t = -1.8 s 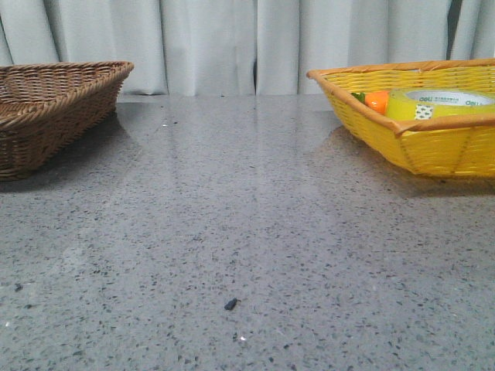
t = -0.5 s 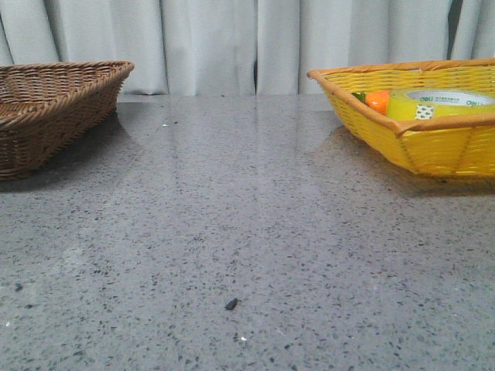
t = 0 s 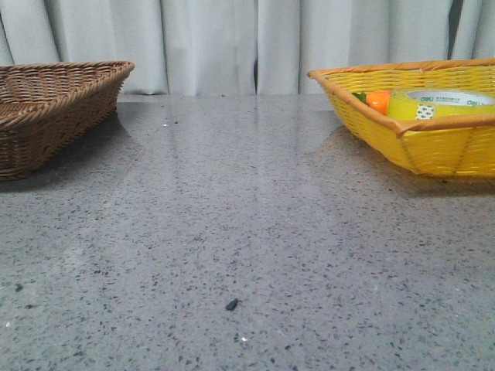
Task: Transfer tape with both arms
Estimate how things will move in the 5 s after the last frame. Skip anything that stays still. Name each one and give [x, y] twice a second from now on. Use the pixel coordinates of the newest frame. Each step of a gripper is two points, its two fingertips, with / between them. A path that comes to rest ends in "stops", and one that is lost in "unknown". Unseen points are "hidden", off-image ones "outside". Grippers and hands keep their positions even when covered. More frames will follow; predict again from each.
yellow tape roll: [442, 118] [442, 118] [442, 118] [442, 118] [442, 118] [443, 116] [445, 115] [428, 9] [229, 50] [229, 136] [229, 136]
right gripper: outside outside outside outside outside outside outside outside [172, 34]/[201, 26] [150, 32]/[211, 44] outside

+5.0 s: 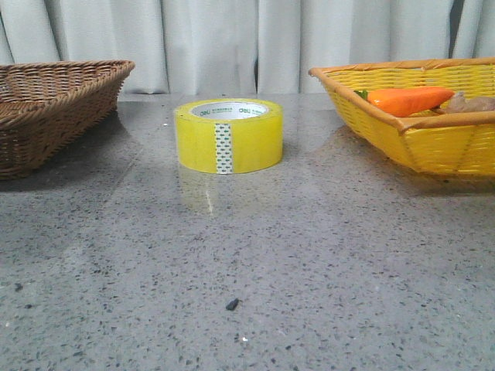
yellow tape roll: [229, 136] [229, 136] [229, 136] hidden hidden [6, 67] [2, 104] stops
left gripper: outside [167, 46]/[216, 32] [175, 119]/[220, 110] outside outside outside outside outside outside outside outside

